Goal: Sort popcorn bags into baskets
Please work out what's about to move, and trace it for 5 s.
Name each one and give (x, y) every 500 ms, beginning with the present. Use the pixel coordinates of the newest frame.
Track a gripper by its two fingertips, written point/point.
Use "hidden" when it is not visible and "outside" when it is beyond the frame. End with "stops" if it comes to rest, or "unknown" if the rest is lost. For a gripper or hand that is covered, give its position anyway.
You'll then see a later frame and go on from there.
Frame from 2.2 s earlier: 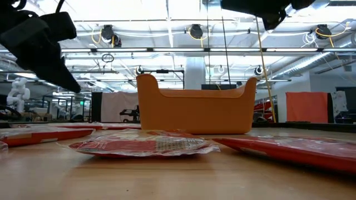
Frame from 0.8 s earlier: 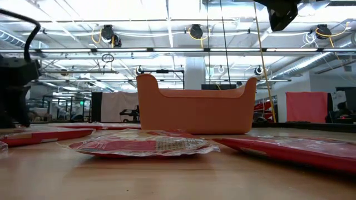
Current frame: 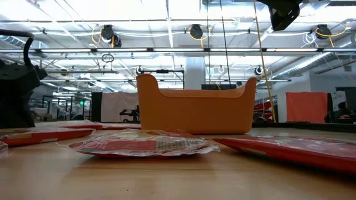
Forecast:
red popcorn bag: (59, 125) (57, 122) (60, 112) (55, 107) (57, 102) (58, 99) (57, 93) (68, 71) (113, 22) (142, 33) (171, 45)
robot's left gripper: (33, 133)/(31, 134) (50, 113)/(50, 113) (55, 93)/(55, 94) (39, 81)/(39, 81) (38, 71)/(38, 71) (44, 60)/(44, 60) (52, 54)/(48, 55) (55, 18)/(35, 10) outside (53, 24)/(47, 20) (51, 30)/(46, 26)
robot's right gripper: outside outside (78, 49)/(91, 50) (70, 79)/(91, 71) (70, 97)/(84, 85) (77, 110)/(84, 99) (79, 105)/(81, 102) (87, 79)/(89, 76) (127, 3)/(128, 2) outside (179, 23)/(180, 22)

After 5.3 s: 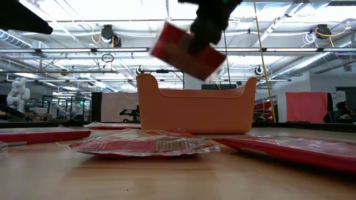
red popcorn bag: (189, 52) (191, 71) (194, 91) hidden hidden hidden hidden hidden hidden hidden hidden
red popcorn bag: (33, 136) (33, 136) (33, 136) (33, 136) (33, 136) (33, 136) (33, 136) (33, 136) (38, 136) (47, 122) (58, 101)
robot's left gripper: (53, 31)/(48, 27) (60, 35)/(56, 31) (59, 33)/(54, 29) (59, 33)/(54, 29) (44, 46)/(36, 41) outside outside outside outside outside (16, 68)/(16, 68)
robot's right gripper: (191, 56)/(192, 55) (195, 86)/(195, 85) (192, 91)/(193, 89) (187, 93)/(189, 91) (160, 59)/(163, 61) outside outside outside outside (150, 4)/(154, 11) (72, 78)/(82, 72)

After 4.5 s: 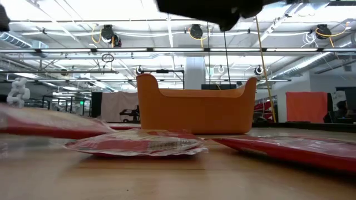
red popcorn bag: (47, 122) (58, 101) (62, 94) (65, 90) (68, 87) (72, 74) (74, 64) (79, 68) (81, 45) hidden hidden
robot's left gripper: outside (16, 68)/(16, 68) (22, 57)/(22, 57) (25, 50)/(25, 50) (24, 52)/(23, 51) (8, 56)/outside outside (93, 61)/(77, 61) (89, 39)/(87, 39) outside outside
robot's right gripper: (150, 4)/(154, 11) (72, 78)/(82, 72) (67, 98)/(88, 86) (66, 109)/(82, 94) (86, 101)/(96, 91) (81, 89)/(82, 88) (96, 60)/(97, 60) (96, 63)/(97, 63) (117, 29)/(122, 28) outside/(197, 8) outside

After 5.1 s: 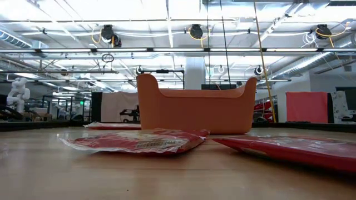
red popcorn bag: hidden hidden hidden (146, 1) (152, 2) (155, 6) (161, 9) (173, 10) (187, 35) (193, 64) (192, 75)
robot's left gripper: outside outside outside outside outside outside outside outside (191, 8)/(192, 9) (199, 64)/(199, 67) (195, 71)/(195, 73)
robot's right gripper: outside outside outside outside outside outside outside/(190, 1) outside outside outside outside

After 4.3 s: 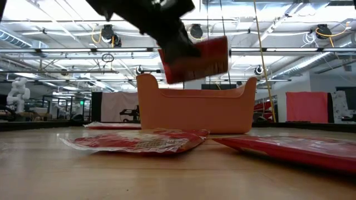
red popcorn bag: (194, 60) (192, 70) (190, 81) (190, 87) (191, 89) hidden hidden hidden hidden hidden hidden
robot's left gripper: (199, 51)/(199, 53) (196, 71)/(197, 73) (194, 73)/(195, 75) (193, 76)/(195, 80) (195, 71)/(197, 79) (196, 69)/(200, 74) (183, 31)/(186, 29) (119, 7)/(117, 3) (105, 19)/(102, 15) (112, 29)/(110, 26) (104, 21)/(102, 17)
robot's right gripper: outside outside outside outside outside outside outside outside (187, 46)/(191, 50) (199, 89)/(199, 91) (199, 102)/(199, 105)

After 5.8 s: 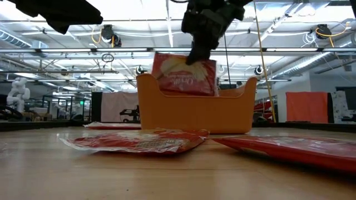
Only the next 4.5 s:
red popcorn bag: (185, 76) (186, 91) (184, 99) hidden hidden hidden hidden hidden hidden hidden
robot's left gripper: (102, 19)/(99, 14) (103, 15)/(100, 10) (100, 14)/(96, 8) (99, 14)/(95, 8) (90, 12)/(84, 5) (83, 22)/(76, 15) (46, 47)/(30, 41) (91, 101)/(59, 105) (92, 129)/(68, 138) (91, 143)/(80, 148)
robot's right gripper: (186, 66)/(186, 66) (188, 79)/(188, 79) (181, 81)/(182, 83) (181, 80)/(181, 82) (165, 61)/(166, 63) outside (217, 11)/(217, 26) (219, 37)/(219, 50) (215, 54)/(216, 65) (212, 45)/(213, 57)

